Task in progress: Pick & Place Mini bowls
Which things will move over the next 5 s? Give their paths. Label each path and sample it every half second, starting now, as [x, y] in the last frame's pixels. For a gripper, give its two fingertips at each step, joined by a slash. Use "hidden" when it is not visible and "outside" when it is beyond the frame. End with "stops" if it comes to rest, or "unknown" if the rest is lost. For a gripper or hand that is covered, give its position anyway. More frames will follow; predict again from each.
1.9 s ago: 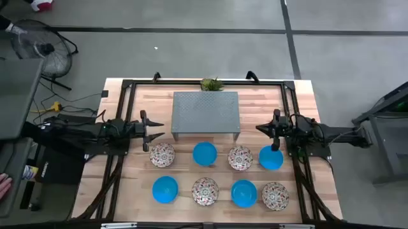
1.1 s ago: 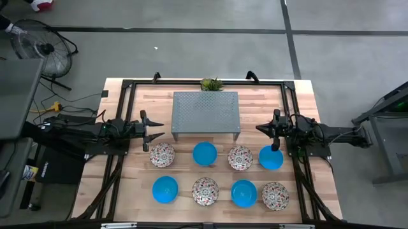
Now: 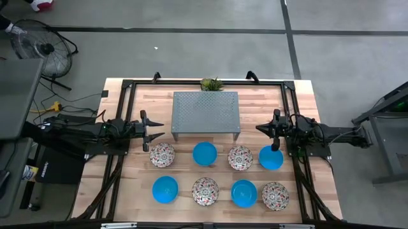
robot's left gripper: [164, 126]/[165, 134] [164, 126]/[165, 134] [164, 126]/[165, 134] [164, 126]/[165, 134] [164, 126]/[165, 134] [163, 123]/[165, 130] [162, 121]/[163, 129] [157, 124]/[157, 131] [160, 137]/[163, 142] [159, 146]/[162, 150] [154, 138]/[157, 143]

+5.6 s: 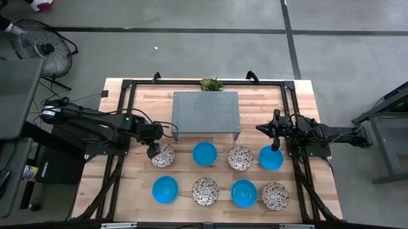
patterned mini bowl: [163, 155] [163, 155] [162, 155] [161, 155] [161, 156] [161, 155] [155, 148] [157, 141] [167, 128] [175, 119] [181, 114]
robot's left gripper: [155, 139]/[159, 148] [152, 142]/[159, 151] [152, 148]/[157, 153] [154, 151]/[155, 152] [155, 151]/[155, 151] [156, 150]/[156, 150] [149, 143]/[149, 143] [149, 135]/[149, 135] [163, 121]/[163, 121] [173, 103]/[173, 103] [181, 98]/[181, 98]

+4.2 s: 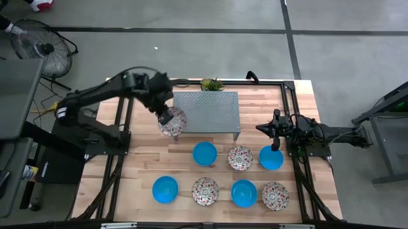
patterned mini bowl: [172, 122] [178, 117] [183, 112] [188, 108] stops
robot's left gripper: [167, 113]/[168, 113] [175, 99]/[175, 99] [182, 100]/[182, 100] [183, 104]/[184, 104] [184, 103]/[184, 104] [185, 104]/[185, 104] [185, 104]/[186, 105] [185, 102]/[186, 104] [187, 101]/[188, 103] [191, 96]/[192, 99] [194, 91]/[195, 98]

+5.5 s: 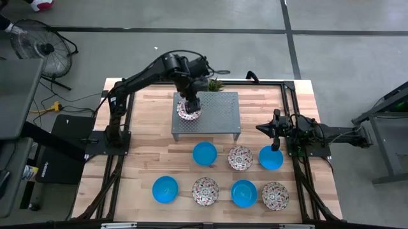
blue mini bowl: [165, 190] [165, 190] [165, 190] [165, 190] [165, 190] [165, 190] [165, 190] [165, 190] [166, 192] [167, 194] [175, 189]
robot's left gripper: [195, 100]/[197, 107] [195, 118]/[194, 127] [190, 143]/[189, 154] [179, 157]/[178, 168] [170, 164]/[170, 174] [160, 172]/[161, 181] [156, 172]/[158, 180] [159, 175]/[161, 183] [159, 179]/[160, 181] [161, 183]/[161, 183] [175, 178]/[175, 178]

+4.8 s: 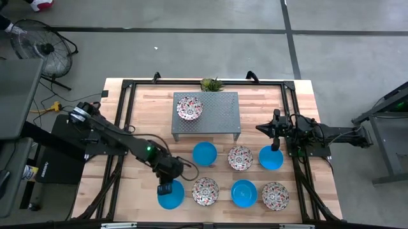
blue mini bowl: [171, 194] [182, 180] [192, 171] [208, 176] [225, 173] [237, 155] [239, 114] [221, 77] [222, 70] [222, 67] [224, 66]
robot's left gripper: [171, 182]/[171, 182] [183, 167]/[183, 167] [191, 158]/[191, 158] [204, 163]/[204, 163] [223, 161]/[223, 161] [232, 141]/[232, 141] [229, 97]/[229, 97] [211, 65]/[211, 65] [214, 58]/[214, 58] stops
robot's right gripper: [255, 127]/[255, 127] [255, 127]/[255, 127] [255, 127]/[255, 127] [255, 127]/[255, 127] [255, 129]/[255, 129] [256, 131]/[256, 131] [260, 115]/[260, 115] [249, 100]/[249, 100] [236, 96]/[240, 92] [234, 85]/[240, 79] [233, 81]/[239, 75]

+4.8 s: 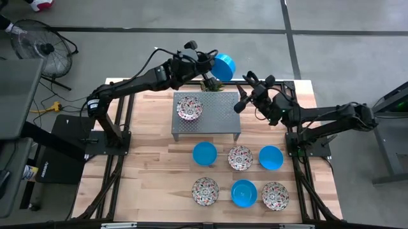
blue mini bowl: [222, 67] [226, 64] [228, 64] [228, 64] [230, 62] [227, 72] [232, 74] [235, 79] [230, 93] [225, 100] [222, 102]
robot's left gripper: [214, 56]/[214, 56] [217, 53]/[217, 53] [219, 55]/[219, 55] [219, 55]/[219, 55] [219, 55]/[220, 57] [224, 57]/[225, 66] [215, 59]/[215, 68] [196, 62]/[195, 71] [194, 74]/[192, 83] [193, 86]/[190, 94] [193, 85]/[190, 93]
robot's right gripper: [235, 82]/[241, 76] [229, 80]/[235, 74] [233, 70]/[241, 65] [236, 68]/[241, 65] [240, 66]/[240, 66] [237, 69]/[237, 69] [242, 70]/[242, 70] [242, 69]/[242, 69] [234, 86]/[234, 86] [229, 94]/[229, 94] [230, 97]/[230, 97]

